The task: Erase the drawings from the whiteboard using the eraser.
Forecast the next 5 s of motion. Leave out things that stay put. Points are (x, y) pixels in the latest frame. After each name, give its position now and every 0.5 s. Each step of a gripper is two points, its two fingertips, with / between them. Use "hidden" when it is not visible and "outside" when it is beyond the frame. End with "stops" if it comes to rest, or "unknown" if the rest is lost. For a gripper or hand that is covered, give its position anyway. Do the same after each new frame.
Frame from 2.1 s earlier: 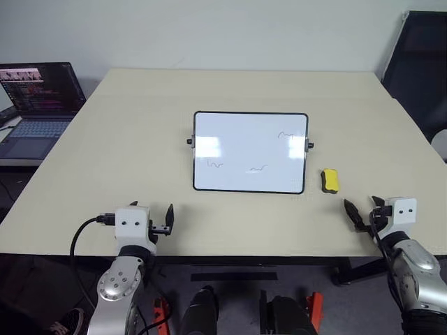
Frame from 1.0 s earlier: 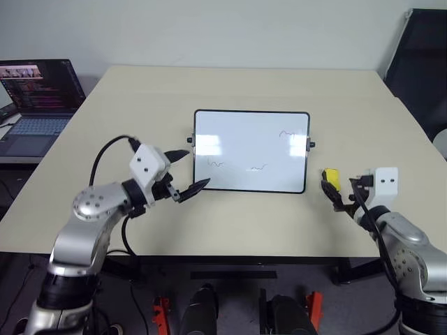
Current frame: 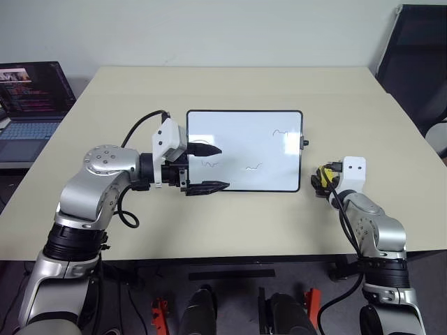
yellow and black eraser: (325, 179) (325, 176) (306, 157) (283, 134) (280, 134) (280, 136) (276, 145) (260, 176) (254, 169) (256, 170) (263, 172)
left gripper: (222, 151)/(230, 184) (218, 158)/(226, 188) (214, 153)/(225, 182) (210, 143)/(226, 171) (207, 146)/(224, 172) (201, 151)/(219, 177) (194, 160)/(212, 185) (184, 178)/(203, 202) (188, 174)/(207, 199) (192, 175)/(210, 200) (191, 178)/(209, 203)
right gripper: (312, 176)/(337, 174) (316, 172)/(333, 171) (297, 156)/(313, 152) (273, 135)/(289, 129) (270, 137)/(285, 128) (268, 138)/(285, 130) (264, 147)/(281, 138) (250, 179)/(265, 167) (248, 173)/(259, 163) (250, 174)/(261, 164) (256, 176)/(267, 166)

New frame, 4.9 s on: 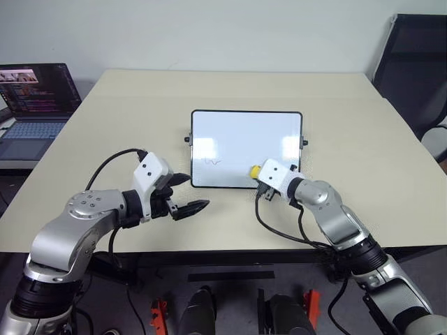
yellow and black eraser: (261, 174) (272, 163) (265, 163) (263, 170) (224, 174) (204, 162) (205, 161) (213, 165) (216, 163) (221, 158) (227, 153)
left gripper: (191, 177)/(210, 202) (190, 182)/(208, 206) (186, 181)/(205, 204) (154, 177)/(178, 194) (142, 183)/(168, 198) (144, 175)/(168, 193) (148, 175)/(171, 193) (149, 175)/(172, 194) (152, 175)/(175, 193) (154, 174)/(176, 193) (156, 174)/(178, 193)
right gripper: (254, 179)/(265, 168) (265, 167)/(277, 157) (259, 167)/(270, 156) (255, 173)/(267, 162) (217, 179)/(227, 165) (199, 169)/(204, 154) (200, 168)/(203, 153) (209, 171)/(211, 156) (211, 169)/(214, 153) (216, 164)/(219, 149) (221, 160)/(223, 144)

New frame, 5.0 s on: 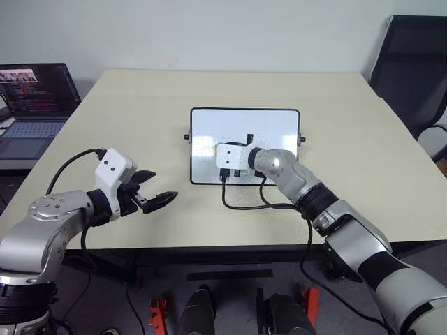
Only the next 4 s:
yellow and black eraser: (227, 153) (232, 153) (238, 153) (292, 157) (325, 177) (332, 174) (332, 176) (332, 177) (335, 178)
left gripper: (156, 174)/(178, 193) (159, 172)/(181, 191) (164, 170)/(185, 189) (200, 163)/(214, 189) (263, 164)/(268, 195) (273, 163)/(278, 193) (261, 162)/(269, 190) (198, 155)/(220, 172) (141, 167)/(174, 169)
right gripper: (221, 160)/(223, 144) (226, 160)/(229, 145) (233, 160)/(237, 146) (280, 155)/(298, 151) (315, 173)/(332, 170) (323, 169)/(341, 168) (320, 167)/(343, 166) (313, 165)/(344, 160) (319, 175)/(348, 173)

